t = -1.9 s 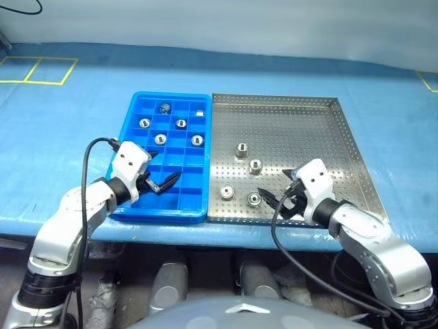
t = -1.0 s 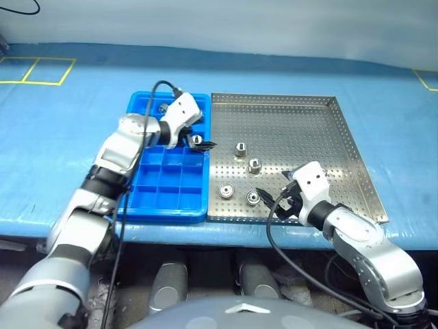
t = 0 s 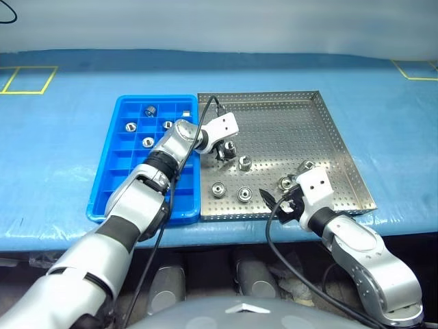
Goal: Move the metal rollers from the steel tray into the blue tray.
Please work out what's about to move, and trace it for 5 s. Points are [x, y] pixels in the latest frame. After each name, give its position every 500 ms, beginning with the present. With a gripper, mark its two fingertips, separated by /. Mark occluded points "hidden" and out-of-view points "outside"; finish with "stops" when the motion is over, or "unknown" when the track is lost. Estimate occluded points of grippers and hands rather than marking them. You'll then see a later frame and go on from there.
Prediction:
metal roller: [230, 147] [227, 145] [193, 98] [126, 132] [133, 141] hidden [132, 158] [128, 159] [125, 161] [124, 161] hidden
metal roller: [245, 163] [243, 163] [244, 163] hidden hidden [259, 167] [256, 166] [249, 164] [244, 159] [218, 127] [180, 125]
metal roller: [218, 190] [217, 190] [217, 190] [233, 189] [232, 189] [230, 190] [227, 191] [222, 190] [219, 190] [219, 190] [224, 190]
metal roller: [306, 167] [304, 167] hidden [324, 178] [323, 178] [322, 177] hidden [307, 167] [306, 167] [308, 168] [314, 172]
metal roller: [285, 184] [284, 183] [284, 183] [302, 192] [302, 192] [300, 191] [296, 189] [289, 186] [286, 184] hidden hidden
metal roller: [244, 195] [243, 194] [244, 195] hidden hidden [258, 197] [255, 197] [248, 195] [246, 195] [246, 195] [250, 195]
left gripper: [233, 142]/[233, 156] [229, 139]/[232, 150] [193, 93]/[203, 102] [123, 128]/[135, 129] [130, 134]/[146, 136] [142, 113]/[172, 118] [200, 118]/[222, 136] [244, 141]/[254, 162] [247, 150]/[254, 164] [217, 121]/[227, 130] [176, 116]/[194, 124]
right gripper: [259, 189]/[287, 175] [259, 186]/[287, 173] [248, 181]/[276, 166] [218, 182]/[242, 162] [220, 182]/[244, 163] [228, 181]/[253, 163] [247, 183]/[274, 168] [257, 184]/[286, 170] [255, 182]/[284, 169] [244, 181]/[271, 165] [225, 182]/[249, 163]

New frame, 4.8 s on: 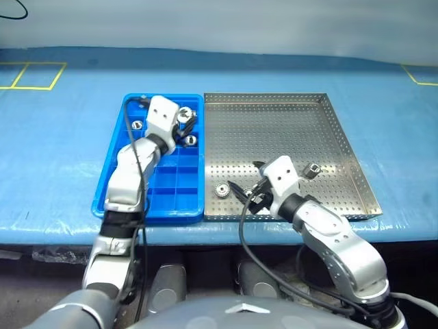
metal roller: hidden hidden hidden hidden hidden [121, 162] [118, 164] [119, 163] [136, 156] [146, 153] [152, 151]
metal roller: [184, 116] [174, 139] [164, 162] [157, 175] [151, 177] hidden hidden hidden [159, 173] [162, 172] [165, 170]
metal roller: [222, 190] [228, 190] [233, 190] [231, 190] [224, 190] [217, 189] [219, 183] [233, 154] [163, 139] hidden hidden
metal roller: [311, 171] [318, 175] [325, 179] [327, 180] hidden [305, 167] [301, 166] [302, 166] [319, 175] [328, 181] [334, 184]
metal roller: hidden hidden [306, 194] [301, 192] [292, 187] [285, 184] [282, 182] [283, 183] [298, 190] hidden hidden
metal roller: [250, 195] hidden hidden hidden [250, 197] [244, 195] [241, 194] [242, 194] hidden hidden hidden
left gripper: [181, 110]/[196, 117] [168, 127]/[190, 134] [156, 143]/[183, 151] [185, 137]/[207, 157] [229, 155]/[227, 184] [231, 177]/[217, 201] [228, 178]/[216, 195] [237, 149]/[235, 163] [159, 136]/[172, 141] [126, 136]/[150, 139] [125, 146]/[155, 149]
right gripper: [228, 181]/[253, 162] [221, 184]/[245, 163] [215, 186]/[237, 164] [235, 183]/[260, 164] [260, 182]/[288, 167] [259, 183]/[288, 170] [256, 180]/[286, 167] [252, 178]/[281, 163] [224, 181]/[247, 161] [211, 183]/[232, 160] [209, 184]/[228, 160]

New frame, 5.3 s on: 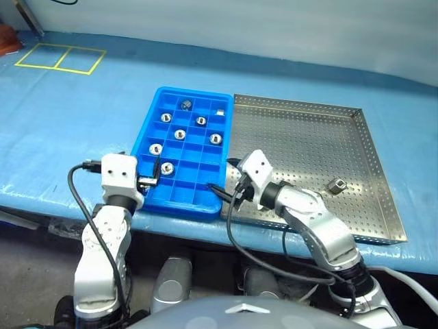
metal roller: [155, 150] [148, 152] [141, 155] [135, 158] [134, 158] [134, 158] [135, 158] [138, 157] [135, 157] [144, 154] [152, 151]
metal roller: [167, 169] [162, 171] [154, 174] [147, 176] [147, 176] [147, 177] [147, 176] [150, 175] [147, 176] [156, 173] [164, 170]
metal roller: hidden hidden hidden [126, 195] [126, 196] [125, 196] [126, 195] [128, 194] [126, 195] [135, 189] [141, 186]
metal roller: [337, 186] hidden hidden hidden hidden [324, 175] [312, 165] [281, 141] [232, 135] [195, 144] [184, 148]
metal roller: hidden hidden hidden [296, 188] [296, 189] [295, 189] [296, 189] [297, 192] hidden [309, 199] [313, 200]
metal roller: [266, 202] [262, 200] [257, 198] [253, 197] [253, 197] [252, 197] [253, 197] [255, 198] [250, 196] hidden hidden
left gripper: [124, 152]/[159, 156] [160, 152]/[190, 166] [196, 166]/[220, 188] [233, 180]/[250, 210] [233, 181]/[250, 210] [233, 181]/[250, 210] [228, 178]/[247, 205] [217, 169]/[238, 193] [198, 170]/[221, 191] [176, 174]/[202, 192] [168, 175]/[195, 192]
right gripper: [207, 185]/[227, 160] [246, 171]/[266, 155] [279, 166]/[302, 157] [312, 160]/[337, 159] [313, 163]/[335, 163] [312, 166]/[334, 166] [301, 160]/[321, 159] [271, 140]/[290, 136] [223, 138]/[239, 129] [186, 148]/[201, 138] [175, 151]/[190, 141]

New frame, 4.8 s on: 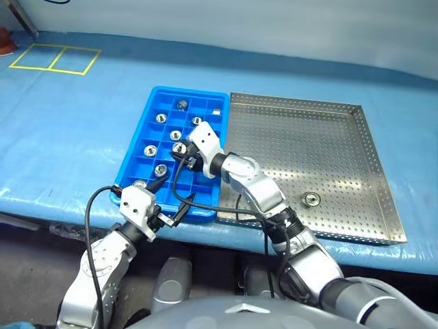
metal roller: [151, 151] [155, 149] [153, 150] [141, 155] [135, 157] [136, 156] [137, 156] [143, 153] [150, 151] [151, 151] [145, 153]
metal roller: [161, 171] [169, 169] [168, 170] [157, 174] [151, 176] [152, 175] [154, 174] [160, 173] [165, 171] [165, 171] [158, 172]
metal roller: [140, 186] [143, 185] hidden hidden [126, 194] [127, 193] [128, 192] [134, 189] [139, 186] [140, 186] [135, 189]
metal roller: [179, 149] [191, 146] [193, 154] [182, 156] [176, 157] [177, 156] [178, 156] [184, 155] [190, 155] [191, 155] [185, 156]
metal roller: [311, 199] [315, 202] [313, 200] [304, 193] [298, 189] [296, 190] [286, 188] [252, 181] [218, 174] [209, 177] [203, 179]
metal roller: hidden hidden hidden hidden [253, 198] [254, 197] [254, 196] [258, 199] stops
left gripper: [168, 176]/[194, 193] [168, 174]/[195, 192] [177, 169]/[205, 190] [194, 169]/[218, 190] [204, 169]/[226, 191] [206, 174]/[228, 198] [206, 182]/[226, 208] [192, 182]/[213, 206] [177, 182]/[200, 204] [175, 181]/[199, 201] [184, 179]/[207, 200]
right gripper: [170, 153]/[185, 142] [182, 149]/[197, 140] [187, 158]/[206, 143] [242, 176]/[265, 160] [279, 191]/[301, 175] [285, 196]/[301, 181] [277, 193]/[292, 180] [243, 186]/[258, 174] [209, 180]/[224, 167] [203, 183]/[223, 168] [222, 193]/[241, 177]

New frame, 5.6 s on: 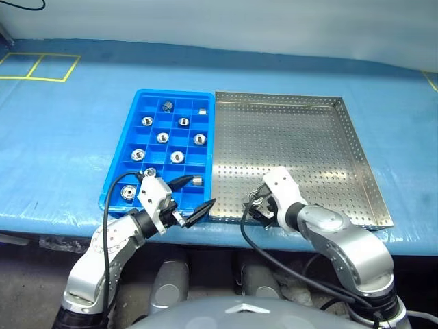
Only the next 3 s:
metal roller: [138, 156] [139, 155] [145, 153] [154, 150] [156, 149] [141, 154] [129, 159]
metal roller: [151, 173] [151, 173] [156, 172] [163, 169] [166, 169] [153, 173] hidden
metal roller: [129, 193] [129, 192] hidden [143, 185] [144, 184] hidden hidden
metal roller: [177, 158] [178, 157] [183, 156] [191, 155] [194, 156] [181, 158] [171, 160]
metal roller: [257, 199] [250, 177] [218, 168] [189, 185] [184, 198] [174, 202] [166, 204]
left gripper: [194, 177]/[216, 199] [185, 178]/[208, 198] [167, 184]/[193, 201] [153, 193]/[182, 209] [156, 190]/[183, 208] [168, 153]/[195, 171] [170, 143]/[198, 157]
right gripper: [244, 204]/[264, 188] [240, 180]/[256, 169] [209, 173]/[225, 161] [182, 190]/[197, 177] [176, 198]/[196, 178] [230, 167]/[253, 155] [257, 160]/[287, 155]

